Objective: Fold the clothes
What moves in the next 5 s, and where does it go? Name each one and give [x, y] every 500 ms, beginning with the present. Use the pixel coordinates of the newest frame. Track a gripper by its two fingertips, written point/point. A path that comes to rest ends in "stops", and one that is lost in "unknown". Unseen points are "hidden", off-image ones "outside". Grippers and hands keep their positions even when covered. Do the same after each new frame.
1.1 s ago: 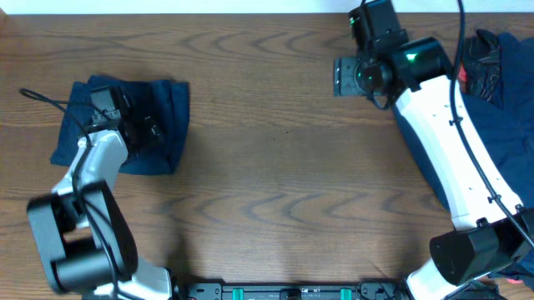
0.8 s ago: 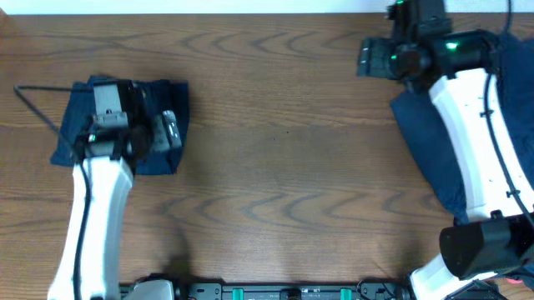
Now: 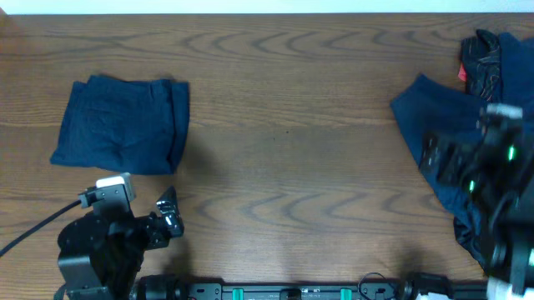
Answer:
robot's left gripper: [124, 197]/[173, 190] [123, 198]/[172, 190] [124, 198]/[172, 190] [124, 198]/[172, 191] [124, 198]/[172, 191] [124, 198]/[172, 191] [127, 197]/[173, 189] [140, 171]/[184, 168] stops
robot's right gripper: [425, 136]/[476, 146] [413, 189]/[462, 199] [398, 161]/[449, 156] [379, 169]/[426, 158] [384, 169]/[431, 162] stops

